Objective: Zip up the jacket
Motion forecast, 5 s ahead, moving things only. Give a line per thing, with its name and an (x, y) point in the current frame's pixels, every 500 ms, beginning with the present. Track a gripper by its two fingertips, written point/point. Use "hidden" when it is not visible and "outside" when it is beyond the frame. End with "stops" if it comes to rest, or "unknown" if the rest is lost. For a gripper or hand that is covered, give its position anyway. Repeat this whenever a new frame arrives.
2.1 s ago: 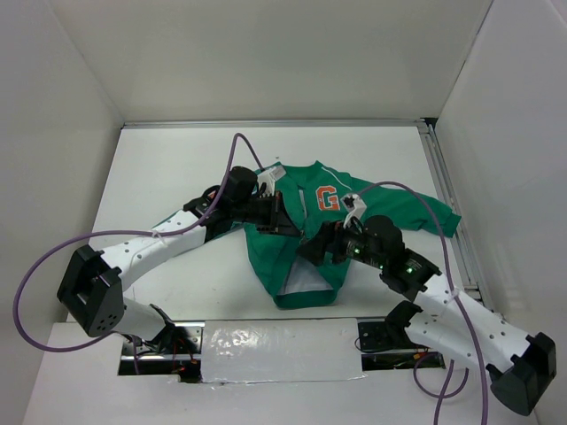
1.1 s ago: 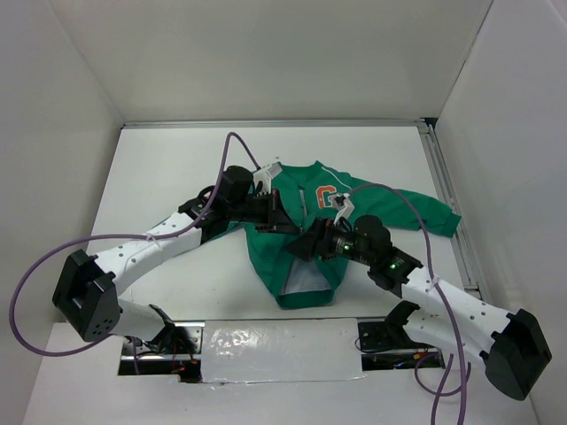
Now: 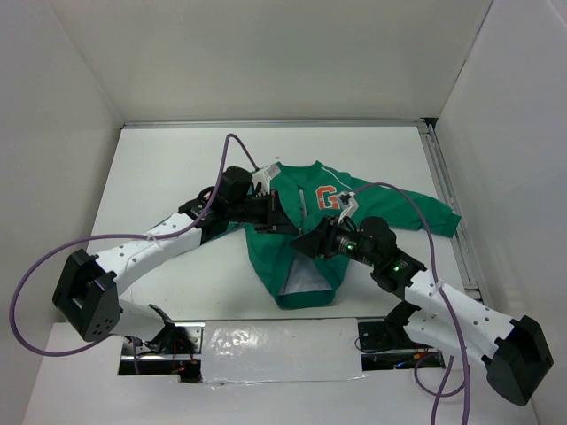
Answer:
robot's left gripper: (297, 231)/(297, 231) (297, 231)/(297, 231) (298, 235)/(298, 235) (301, 236)/(301, 236) (291, 239)/(299, 242) (277, 230)/(300, 244) (289, 225)/(304, 236) (298, 226)/(298, 226) (289, 230)/(289, 230) (288, 226)/(288, 226) (282, 218)/(287, 222)
robot's right gripper: (290, 242)/(298, 241) (295, 240)/(295, 240) (300, 239)/(300, 239) (308, 230)/(308, 230) (306, 226)/(306, 226) (307, 222)/(307, 222) (304, 224)/(304, 224) (304, 216)/(304, 216) (297, 221)/(297, 221) (297, 210)/(297, 210) (303, 218)/(303, 218)

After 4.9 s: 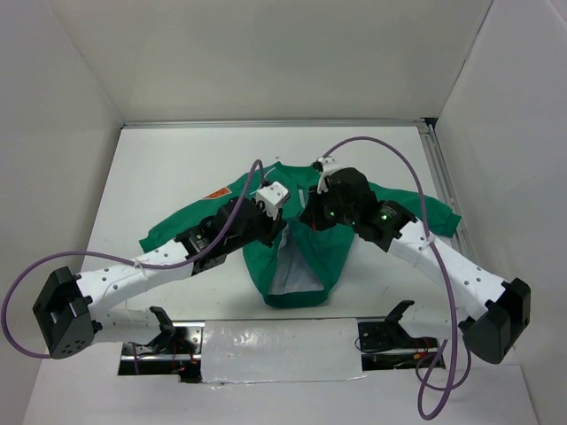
robot's left gripper: (284, 220)/(286, 222) (269, 220)/(291, 232) (294, 244)/(311, 257) (297, 243)/(321, 243) (298, 231)/(314, 224) (306, 226)/(316, 220) (309, 226)/(317, 221) (288, 209)/(311, 217) (304, 205)/(315, 222) (310, 216)/(310, 216) (298, 224)/(298, 224)
robot's right gripper: (302, 217)/(302, 217) (307, 221)/(307, 221) (310, 224)/(310, 224) (316, 226)/(316, 226) (315, 228)/(315, 228) (315, 232)/(315, 232) (314, 230)/(314, 230) (317, 222)/(317, 222) (318, 219)/(318, 219) (320, 213)/(320, 213) (308, 211)/(308, 211)

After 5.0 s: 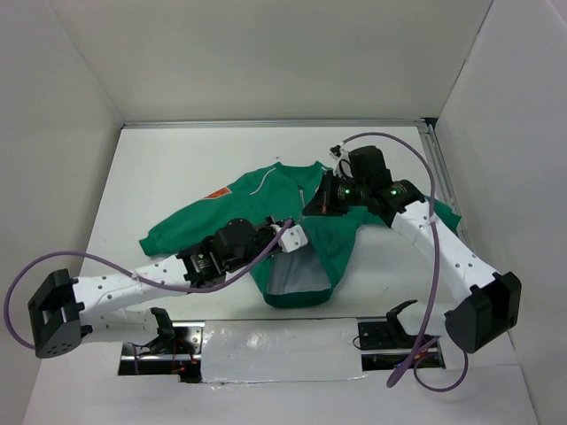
green jacket with orange G: (299, 225) (295, 233) stops
robot's left gripper: (296, 224)/(296, 224) (293, 212)/(293, 212) (289, 208)/(289, 208) (290, 209)/(290, 209) (289, 209)/(289, 209) (288, 210)/(288, 210) (287, 210)/(287, 210) (282, 215)/(282, 215) (284, 210)/(289, 220) (288, 196)/(296, 215) (291, 201)/(298, 220)
robot's right gripper: (306, 210)/(306, 210) (316, 211)/(316, 211) (300, 217)/(314, 207) (289, 220)/(299, 210) (291, 216)/(296, 212) (292, 215)/(292, 215) (296, 210)/(296, 210) (292, 212)/(292, 212) (302, 211)/(302, 211) (305, 220)/(305, 220) (309, 213)/(309, 213)

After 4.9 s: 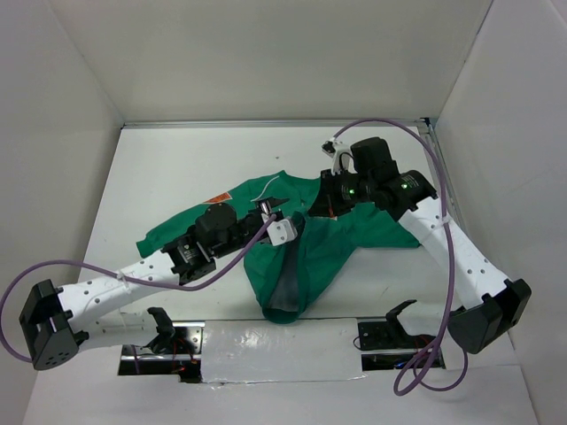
green jacket with orange G: (294, 237) (294, 237) (294, 237) (292, 237) (291, 238) (291, 238) (295, 222) (299, 227) stops
robot's left gripper: (290, 199)/(297, 219) (296, 205)/(300, 219) (301, 210)/(301, 210) (292, 220)/(292, 220) (290, 220)/(290, 220) (281, 224)/(281, 224) (286, 224)/(286, 224) (287, 222)/(299, 239) (282, 258)/(295, 262) (277, 243)/(290, 242) (280, 230)/(288, 232)
robot's right gripper: (310, 213)/(310, 213) (308, 214)/(308, 214) (307, 213)/(307, 213) (301, 216)/(301, 216) (298, 212)/(298, 212) (288, 217)/(288, 217) (338, 197)/(338, 197) (301, 207)/(301, 207) (294, 237)/(294, 237) (289, 237)/(289, 237) (289, 234)/(289, 234)

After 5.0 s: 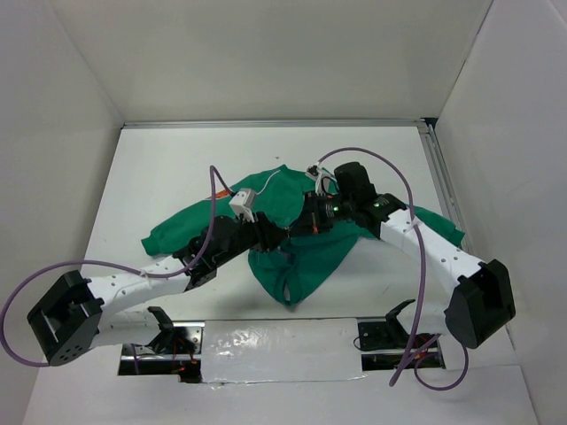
green jacket with orange G: (299, 228) (299, 228) (299, 228) (304, 233) (305, 235) (301, 238) stops
robot's left gripper: (281, 230)/(289, 232) (287, 231)/(287, 231) (276, 256)/(276, 256) (263, 272)/(263, 272) (253, 275)/(253, 275) (239, 275)/(239, 275) stops
robot's right gripper: (289, 234)/(289, 234) (294, 223)/(294, 223) (297, 226)/(297, 226) (344, 167)/(344, 167) (360, 157)/(360, 157) (311, 207)/(324, 210) (305, 206)/(318, 210) (309, 204)/(314, 206) (312, 202)/(317, 203) (312, 202)/(316, 204) (317, 205)/(317, 205)

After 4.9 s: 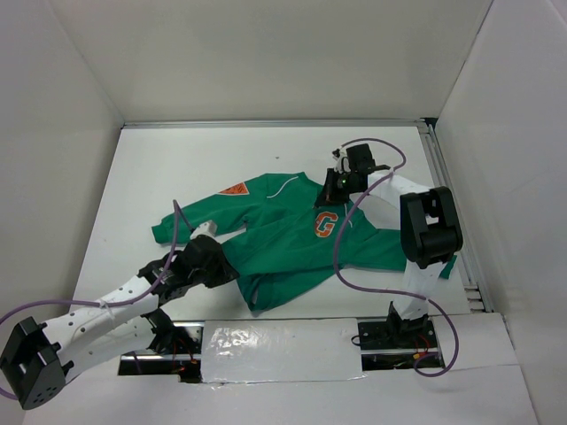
green jacket with orange G: (299, 239) (299, 228) (291, 219) (290, 219) (290, 219) (290, 219) (290, 218) (292, 207) (292, 154) (295, 190) (290, 209)
robot's left gripper: (237, 273)/(237, 273) (233, 235)/(233, 235) (218, 233)/(218, 233) (211, 261)/(235, 247) (204, 203)/(230, 190) (243, 167)/(263, 175) (253, 165)/(264, 172) (253, 156)/(253, 156) (182, 114)/(182, 114) (217, 108)/(217, 108) (208, 162)/(234, 160)
robot's right gripper: (316, 205)/(316, 205) (333, 168)/(333, 168) (340, 133)/(340, 133) (336, 154)/(361, 157) (343, 160)/(370, 165) (332, 201)/(356, 205) (330, 205)/(351, 209) (346, 186)/(346, 186) (404, 144)/(404, 144) (373, 128)/(373, 128) (338, 161)/(367, 167)

